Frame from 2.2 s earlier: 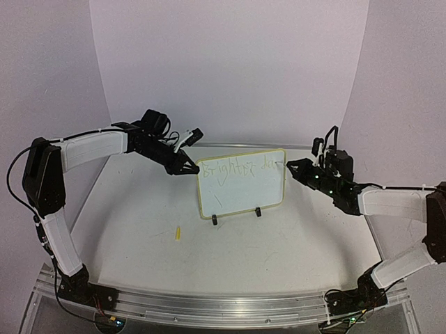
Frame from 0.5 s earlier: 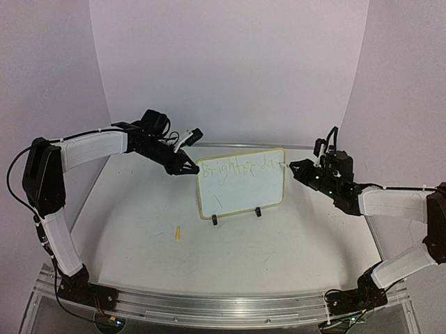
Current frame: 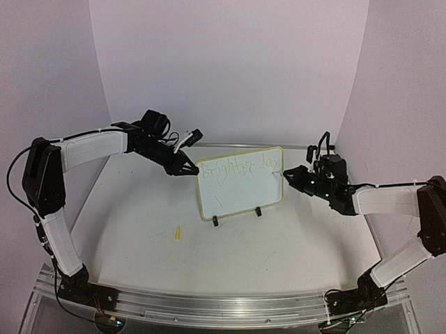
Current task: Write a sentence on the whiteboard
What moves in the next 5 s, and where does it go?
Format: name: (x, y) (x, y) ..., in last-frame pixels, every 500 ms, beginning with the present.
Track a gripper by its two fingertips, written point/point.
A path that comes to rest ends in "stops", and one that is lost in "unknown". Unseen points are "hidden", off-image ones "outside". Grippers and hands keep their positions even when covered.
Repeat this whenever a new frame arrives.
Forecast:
white marker with yellow ink: (282, 174) (283, 174) (266, 173) (242, 186) (278, 168) (289, 163) (289, 164) (290, 165) (291, 167) (292, 170) (290, 172)
right gripper: (284, 172)/(283, 175) (284, 171)/(283, 175) (266, 169)/(266, 173) (243, 184)/(242, 187) (280, 166)/(279, 169) (290, 161)/(289, 164) (290, 162)/(290, 165) (291, 163)/(290, 166) (291, 165)/(291, 168) (292, 168)/(292, 171) (291, 170)/(290, 173)

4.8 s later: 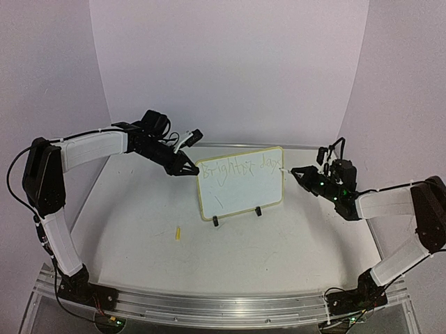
white marker with yellow ink: (291, 172) (288, 172) (274, 173) (230, 199) (218, 199) (217, 199) (216, 200) (216, 197) (216, 196) stops
right gripper: (291, 170)/(291, 173) (289, 170)/(288, 173) (275, 170)/(274, 174) (231, 196)/(230, 200) (219, 196)/(218, 200) (217, 197)/(216, 200) (217, 198)/(216, 202) (216, 194)/(216, 198) (217, 193)/(216, 197) stops

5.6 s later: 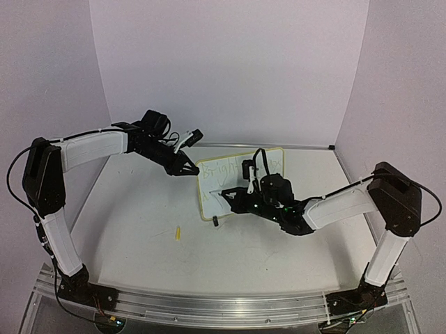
white marker with yellow ink: (221, 194) (218, 191) (220, 193) (221, 196) (222, 199) (222, 197) (223, 194) (226, 195) stops
right gripper: (222, 191)/(221, 195) (218, 187)/(218, 192) (220, 190)/(219, 194) (222, 194)/(221, 197) (222, 196)/(222, 199) (223, 194)/(222, 198) (224, 191)/(223, 195) (227, 192)/(226, 196) stops

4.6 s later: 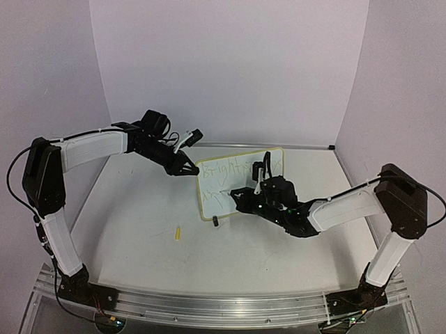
white marker with yellow ink: (230, 193) (228, 197) (229, 200) (232, 198) (238, 192) (240, 193) (241, 194) (243, 195) (244, 194) (247, 194) (249, 199)
right gripper: (231, 191)/(230, 195) (229, 195)/(228, 198) (229, 197)/(229, 201) (233, 195)/(232, 199) (239, 189)/(238, 193) (241, 190)/(240, 194) (243, 191)/(242, 195) (244, 192)/(243, 196) (246, 191)/(244, 195) (249, 191)/(247, 195) (249, 196)/(249, 199)

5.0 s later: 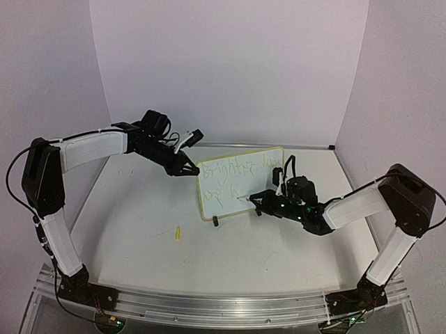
white marker with yellow ink: (249, 199) (249, 194) (251, 193) (254, 189) (251, 190) (252, 196) (256, 198) (259, 189) (258, 188) (257, 188) (259, 191)
right gripper: (249, 196)/(249, 200) (251, 191)/(250, 195) (252, 191)/(252, 195) (255, 186)/(254, 190) (252, 187)/(251, 190) (253, 193)/(252, 196) (257, 196)/(256, 199) (260, 186)/(259, 190) (260, 186)/(258, 189) (258, 185)/(257, 188) (260, 188)/(259, 192)

